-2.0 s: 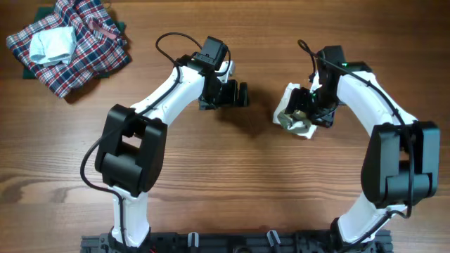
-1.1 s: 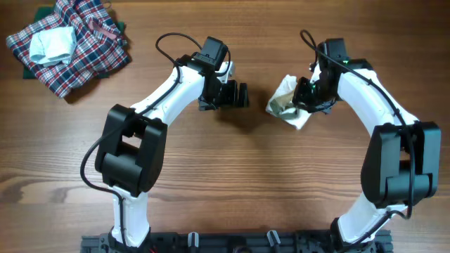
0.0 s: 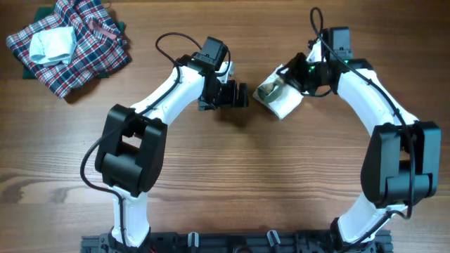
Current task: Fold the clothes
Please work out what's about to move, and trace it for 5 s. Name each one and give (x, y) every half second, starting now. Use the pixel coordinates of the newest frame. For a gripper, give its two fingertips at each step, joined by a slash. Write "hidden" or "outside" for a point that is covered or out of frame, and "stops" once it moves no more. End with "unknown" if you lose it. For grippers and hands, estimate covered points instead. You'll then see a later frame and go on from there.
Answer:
white, tan and green baby garment: (280, 92) (278, 95) (277, 96) (277, 95) (276, 94) (276, 93) (276, 93) (276, 93) (274, 93) (268, 92) (265, 93)
robot's left gripper: (219, 106)/(248, 104) (219, 106)/(248, 104) (218, 106)/(247, 104) (198, 106)/(229, 104) (180, 105)/(210, 99) stops
robot's right gripper: (278, 71)/(284, 76) (260, 73)/(272, 85) (251, 70)/(271, 88) (266, 65)/(286, 83) (285, 93)/(285, 93) (275, 92)/(276, 92) (252, 95)/(253, 95) (280, 90)/(281, 91) (268, 97)/(269, 98) (256, 92)/(257, 93) (247, 90)/(260, 100)

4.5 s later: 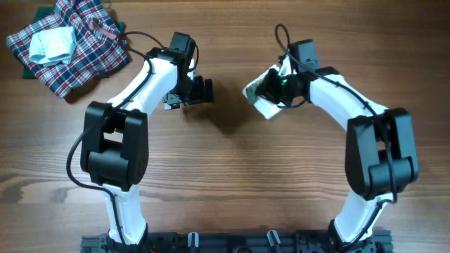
white, tan and green baby garment: (268, 92) (265, 93) (266, 93) (267, 93) (266, 100) (252, 103) (252, 102) (254, 101) (256, 97) stops
robot's left gripper: (181, 105)/(210, 100) (180, 106)/(210, 101) (181, 105)/(210, 100) (180, 106)/(210, 101) (183, 107)/(213, 101) (191, 120)/(220, 112) (222, 115)/(247, 103) (241, 125)/(264, 110) (238, 112)/(261, 94) (227, 97)/(249, 81) (234, 101)/(256, 84)
robot's right gripper: (256, 92)/(257, 93) (247, 90)/(260, 100) (281, 72)/(281, 72) (283, 82)/(283, 82) (281, 105)/(281, 105) (251, 106)/(251, 106) (251, 77)/(255, 82) (334, 48)/(344, 67) (333, 53)/(345, 71) (330, 62)/(344, 79) (329, 64)/(343, 82)

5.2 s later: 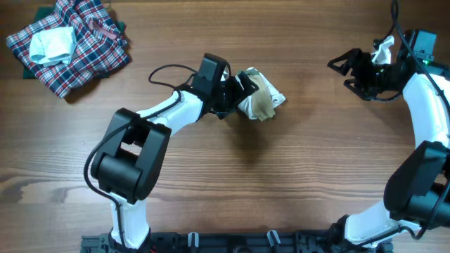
white, tan and green baby garment: (259, 94) (261, 93) (260, 93) (250, 92) (203, 76) (145, 56) (114, 33) (86, 32) (56, 40) (53, 57) (52, 57)
robot's left gripper: (236, 107)/(257, 89) (240, 103)/(256, 89) (246, 100)/(246, 100) (236, 101)/(236, 101) (195, 77)/(195, 77) (132, 57)/(133, 57) (109, 36)/(109, 36) (75, 37)/(75, 37) (37, 45)/(40, 44) (20, 54)/(48, 38) (16, 55)/(45, 35)
robot's right gripper: (330, 65)/(344, 82) (330, 66)/(345, 84) (329, 69)/(344, 87) (328, 70)/(344, 88) (328, 71)/(344, 88) (327, 75)/(342, 93) (326, 77)/(342, 94) stops

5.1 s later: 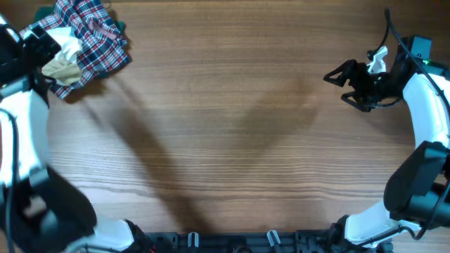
robot's left gripper: (12, 56)/(42, 34) (50, 110)/(61, 78) (55, 100)/(65, 69) (47, 80)/(56, 57) (47, 80)/(57, 56) (55, 83)/(62, 62) (56, 73)/(58, 68) (49, 61)/(49, 58) (42, 36)/(43, 33) (27, 34)/(41, 13) (57, 88)/(69, 57)

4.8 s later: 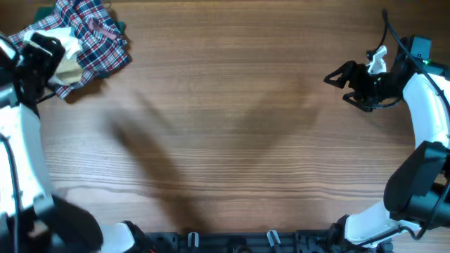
robot's left gripper: (43, 75)/(59, 44) (55, 83)/(65, 55) (43, 79)/(49, 59) (38, 59)/(38, 59) (43, 34)/(43, 34) (49, 49)/(50, 46) (55, 50)/(64, 42) (47, 44)/(67, 31) (26, 30)/(50, 14) (30, 42)/(30, 42) (42, 52)/(42, 52)
robot's right gripper: (326, 80)/(343, 97) (325, 85)/(342, 100) (325, 85)/(342, 100) (325, 85)/(342, 101) (324, 86)/(342, 102) (324, 86)/(342, 103) (322, 87)/(340, 103) stops

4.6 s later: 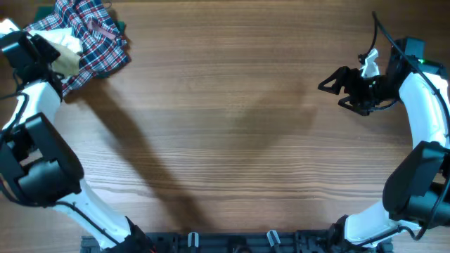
robot's left gripper: (33, 44)/(33, 44) (42, 52)/(42, 52) (39, 21)/(39, 20) (64, 46)/(65, 45) (39, 20)/(56, 12) outside (55, 1)/outside (80, 59)/(116, 49) stops
robot's right gripper: (320, 87)/(338, 102) (320, 88)/(338, 103) (320, 88)/(338, 103) (320, 88)/(338, 103) (320, 87)/(338, 102) (331, 85)/(350, 98) (359, 116)/(390, 130) (353, 129)/(384, 142) (340, 161)/(377, 170) (351, 149)/(392, 157) (326, 133)/(365, 128)

